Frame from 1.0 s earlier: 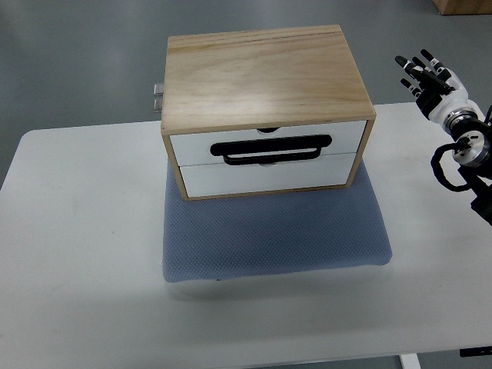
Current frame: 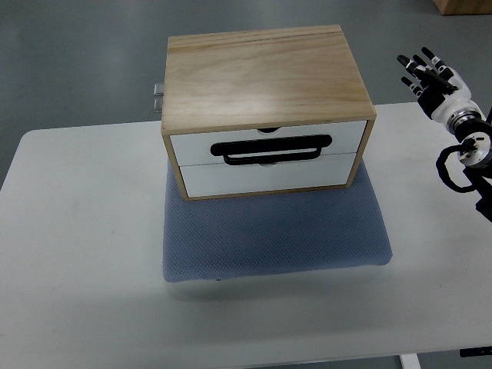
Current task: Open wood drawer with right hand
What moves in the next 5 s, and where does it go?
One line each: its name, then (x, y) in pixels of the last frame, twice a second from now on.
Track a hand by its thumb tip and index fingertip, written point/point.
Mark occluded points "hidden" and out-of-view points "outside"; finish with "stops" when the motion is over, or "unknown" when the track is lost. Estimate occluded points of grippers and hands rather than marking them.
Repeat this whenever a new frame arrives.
black and white robot hand: (399, 57)/(424, 48) (399, 57)/(423, 47) (400, 56)/(423, 45) (417, 36)/(442, 24) (437, 14)/(464, 0) outside outside (310, 145)/(249, 95) (304, 174)/(247, 130) (303, 188)/(252, 148) (301, 189)/(255, 149)

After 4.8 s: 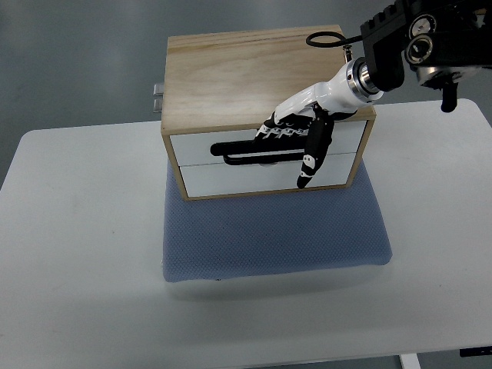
white-front wooden drawer with black handle: (269, 141) (269, 141) (270, 146) (271, 157) (271, 163) (272, 165) stops
black and white robot hand: (300, 186)/(253, 147) (303, 193)/(259, 152) (305, 199)/(260, 159) (315, 214)/(263, 180) (318, 227)/(261, 194) (319, 230)/(259, 195) (319, 231)/(259, 192) (305, 193)/(244, 149) outside outside outside

